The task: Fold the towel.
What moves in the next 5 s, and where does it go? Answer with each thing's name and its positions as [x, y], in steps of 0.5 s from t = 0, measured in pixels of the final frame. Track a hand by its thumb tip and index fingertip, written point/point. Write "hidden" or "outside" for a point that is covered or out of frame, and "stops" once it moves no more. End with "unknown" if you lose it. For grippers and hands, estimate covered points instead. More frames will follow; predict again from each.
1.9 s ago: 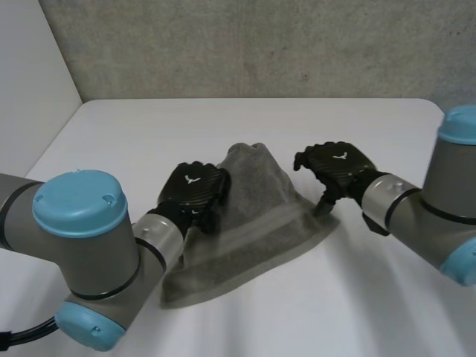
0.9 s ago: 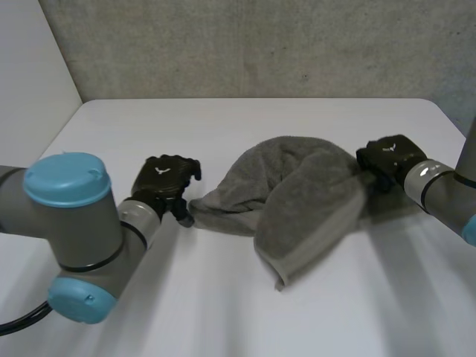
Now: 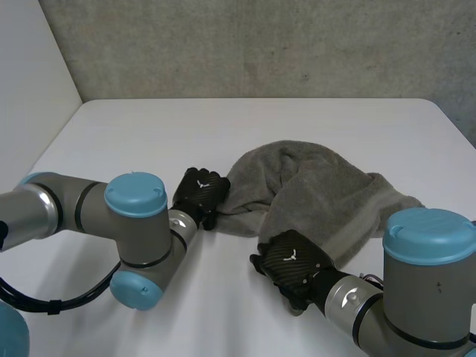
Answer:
grey towel: [312, 208] [312, 208] [274, 200] [253, 197] [258, 199] [258, 200] [259, 194] [258, 157] [257, 120] [260, 164] [263, 191]
left robot hand: [209, 228]/[222, 201] [207, 228]/[221, 202] [158, 183]/[169, 160] [132, 165]/[141, 141] [144, 185]/[152, 153] [164, 195]/[181, 156] [170, 193]/[181, 176] [142, 119]/[152, 104] [114, 46]/[123, 31] [126, 154]/[140, 128] [135, 219]/[151, 187]
right robot hand: [297, 309]/[259, 269] [304, 296]/[274, 268] [356, 213]/[333, 191] [380, 164]/[363, 146] [366, 165]/[353, 147] [367, 170]/[354, 152] [369, 163]/[354, 145] [383, 103]/[367, 84] [398, 43]/[380, 22] [387, 164]/[364, 145] [383, 238]/[354, 208]

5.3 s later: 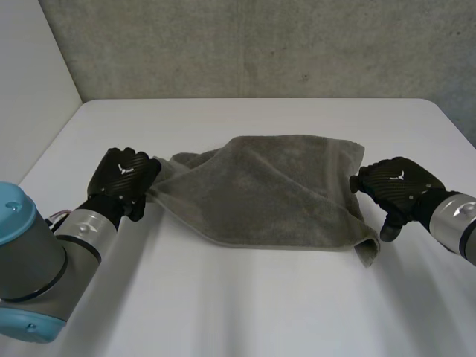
grey towel: [265, 193] [264, 192] [259, 186] [251, 186] [244, 187] [240, 110] [248, 166] [262, 188] [264, 209] [255, 118] [255, 137]
left robot hand: [136, 219]/[151, 187] [127, 208]/[138, 180] [119, 202]/[129, 177] [117, 174]/[127, 152] [115, 145]/[125, 126] [88, 80]/[98, 65] [102, 178]/[113, 150] [88, 187]/[103, 152] [127, 187]/[139, 161] [110, 74]/[122, 56] [118, 138]/[132, 117]
right robot hand: [385, 238]/[354, 191] [371, 253]/[346, 211] [384, 232]/[369, 209] [378, 188]/[361, 170] [370, 142]/[351, 127] [385, 85]/[370, 64] [397, 179]/[370, 150] [438, 183]/[407, 151] [401, 194]/[378, 169] [404, 72]/[390, 48] [410, 129]/[392, 103]

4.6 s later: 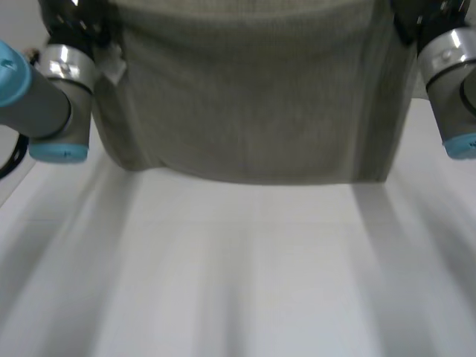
grey towel: [253, 94] [255, 148] [257, 179] [257, 177] [263, 163] [265, 140] [260, 120] [264, 166] [269, 214] stops
left robot hand: [104, 46]/[116, 30] [121, 161]/[136, 139] [126, 228]/[141, 202] [112, 233]/[129, 203] [77, 187]/[92, 152] [66, 132]/[78, 98] [80, 96]/[91, 67] [69, 149]/[86, 118] [92, 197]/[108, 169] [128, 191]/[140, 168] [132, 198]/[148, 151]
right robot hand: [406, 42]/[394, 16] [411, 151]/[391, 125] [421, 214]/[397, 188] [429, 210]/[406, 185] [456, 170]/[432, 139] [463, 126]/[439, 93] [445, 96]/[424, 67] [459, 139]/[439, 112] [444, 195]/[421, 172] [409, 193]/[390, 173] [401, 199]/[375, 157]

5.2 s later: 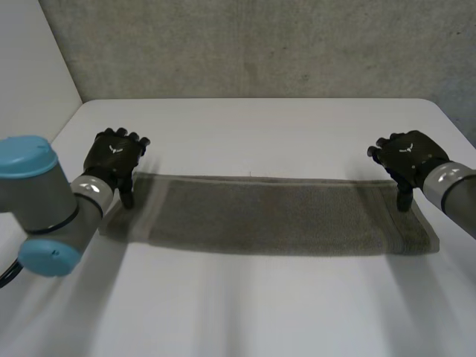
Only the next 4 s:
grey towel: [270, 216] [271, 214] [281, 214] [313, 222] [279, 222] [277, 222] [276, 222] [274, 222] [269, 222]
left robot hand: [129, 207]/[147, 142] [129, 222]/[148, 153] [129, 230]/[147, 157] [134, 209]/[147, 131] [162, 187]/[166, 105] [195, 202]/[208, 120] [262, 232]/[289, 158] [230, 224]/[244, 161] [202, 238]/[210, 173]
right robot hand: [403, 210]/[370, 153] [416, 226]/[391, 188] [435, 225]/[418, 203] [422, 185]/[405, 163] [241, 234]/[215, 203] [326, 233]/[287, 173] [359, 269]/[327, 219] [359, 266]/[332, 231] [362, 264]/[338, 234]

